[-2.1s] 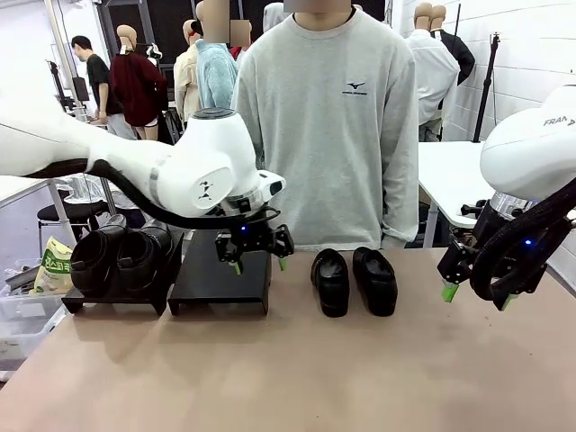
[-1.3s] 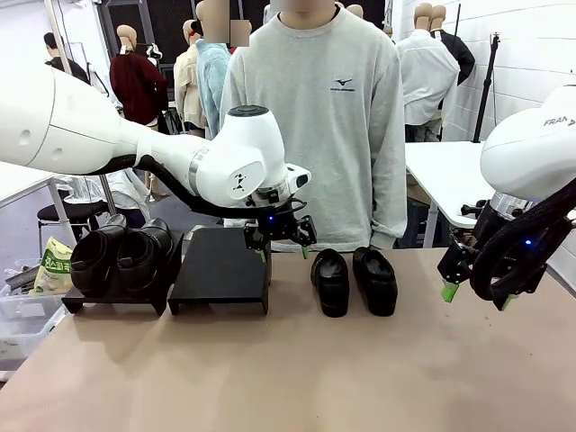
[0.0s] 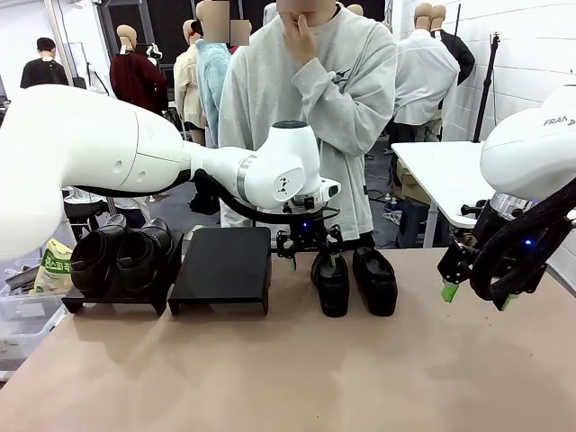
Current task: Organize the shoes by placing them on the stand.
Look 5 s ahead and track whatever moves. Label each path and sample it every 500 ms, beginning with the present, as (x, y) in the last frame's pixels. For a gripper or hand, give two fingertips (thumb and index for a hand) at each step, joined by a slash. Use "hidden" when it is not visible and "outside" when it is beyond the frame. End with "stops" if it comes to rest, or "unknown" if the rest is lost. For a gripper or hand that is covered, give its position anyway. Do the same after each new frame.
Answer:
human hand: (302, 15)/(285, 13) (303, 15)/(287, 11) (304, 16)/(288, 13) (305, 86)/(295, 81) (311, 150)/(308, 145) (340, 188)/(339, 188) (369, 226)/(370, 232) (373, 242)/(378, 251) (373, 247)/(376, 257) stops
robot's left gripper: (333, 265)/(297, 268) (300, 238)/(262, 241) (248, 257)/(210, 260) (239, 263)/(200, 266) stops
robot's right gripper: (497, 308)/(447, 299) (497, 308)/(448, 298) (441, 281)/(396, 276) (361, 255)/(321, 255) (345, 258)/(307, 259) (340, 266)/(302, 266) (329, 267)/(292, 266) (322, 272)/(286, 272) (329, 285)/(292, 285) (326, 290)/(303, 290) (317, 291)/(313, 291)

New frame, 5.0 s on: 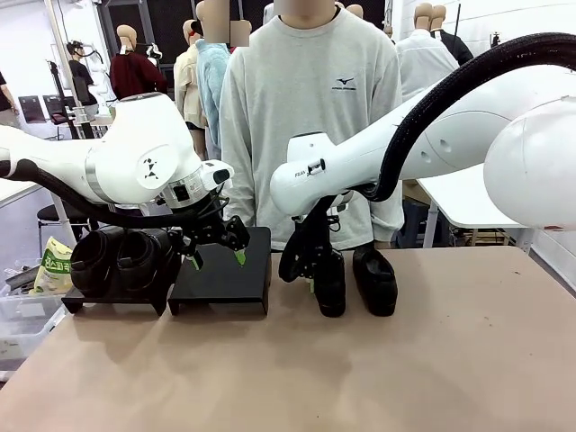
black leather shoe: (328, 283) (330, 271) (340, 298) (335, 316) (329, 334) (324, 352) (320, 358) stops
robot's right gripper: (317, 291)/(313, 291) (317, 280)/(315, 280) (325, 303)/(323, 303) (295, 357)/(293, 357) (295, 368)/(292, 369) (306, 365)/(304, 365) (307, 376)/(295, 377) (317, 361)/(279, 362) (326, 342)/(277, 340) stops

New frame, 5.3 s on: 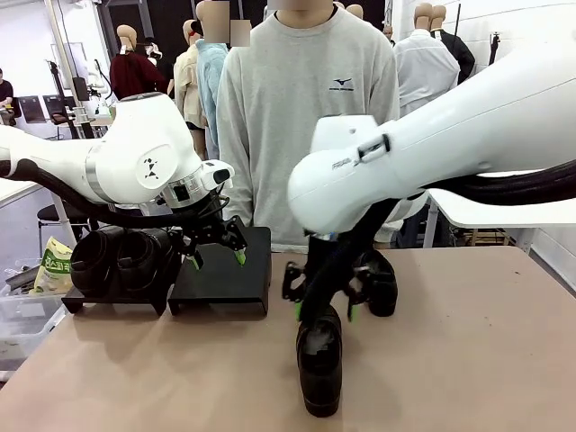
black leather shoe: (320, 359) (320, 359) (320, 359) (320, 359) (320, 359) (320, 359) (320, 359) (320, 359) (320, 359) (320, 356) (281, 318)
robot's left gripper: (241, 262)/(203, 265) (241, 262)/(203, 265) (253, 265)/(214, 269) (302, 312)/(254, 320) (297, 320)/(248, 329) (315, 351)/(264, 355) (324, 368)/(275, 370) (323, 379)/(286, 380) (313, 381)/(299, 382) (306, 381)/(304, 382) (275, 343)/(273, 343)
robot's right gripper: (342, 324)/(294, 321) (402, 308)/(358, 312) (439, 316)/(394, 317) (433, 316)/(388, 318) stops

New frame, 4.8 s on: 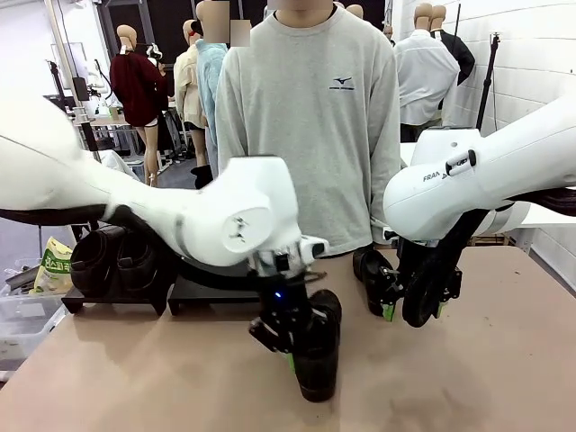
black leather shoe: (318, 345) (227, 278) (195, 253) (198, 246) (202, 239) (203, 245) (199, 252) stops
robot's left gripper: (302, 371)/(300, 371) (210, 295)/(208, 295) (186, 275)/(184, 276) (183, 275)/(181, 276) (179, 258)/(177, 258) (184, 267)/(182, 268) (176, 275)/(174, 275) (186, 270)/(170, 271) (189, 252)/(155, 254) (191, 248)/(151, 251) (191, 249)/(151, 251)

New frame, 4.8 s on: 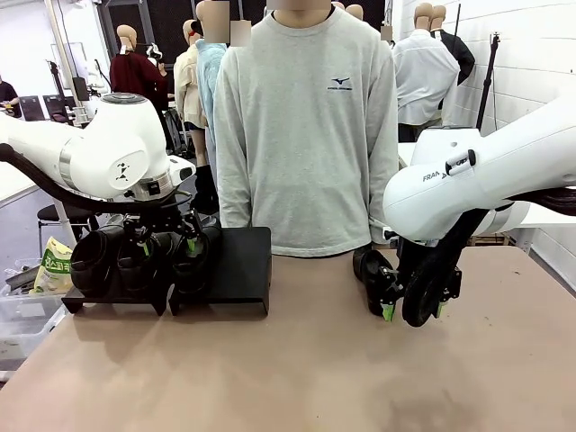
robot's left gripper: (191, 249)/(151, 251) (191, 247)/(151, 250) (199, 217)/(155, 222) (219, 295)/(173, 294) stops
robot's right gripper: (433, 316)/(388, 318) (433, 316)/(388, 318) (433, 316)/(389, 318) (426, 278)/(386, 280) (389, 255)/(354, 258) (369, 267)/(333, 270) (369, 276)/(333, 281) (370, 285)/(338, 289) (365, 287)/(351, 288) (366, 286)/(364, 286) (370, 284)/(368, 284)

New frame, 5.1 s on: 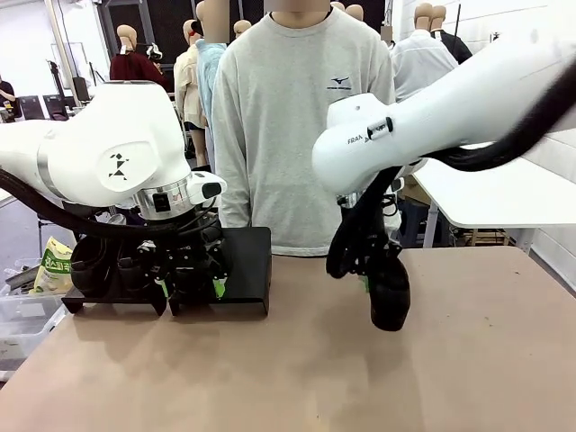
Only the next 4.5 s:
black leather shoe: (384, 280) (360, 322) (354, 340) (344, 356) stops
robot's left gripper: (220, 294)/(174, 293) (219, 294)/(173, 293) (219, 294)/(173, 293) (219, 294)/(173, 293) (219, 294)/(173, 293) (219, 294)/(173, 293) (219, 294)/(173, 293) (219, 294)/(173, 293) (219, 294)/(173, 293) (281, 308)/(230, 313)
robot's right gripper: (371, 288)/(369, 288) (347, 326)/(345, 327) (339, 349)/(337, 349) (332, 357)/(327, 358) (339, 351)/(308, 357) (347, 330)/(300, 337) (347, 330)/(300, 337) (359, 314)/(314, 323) (427, 281)/(387, 288) (459, 305)/(416, 303)

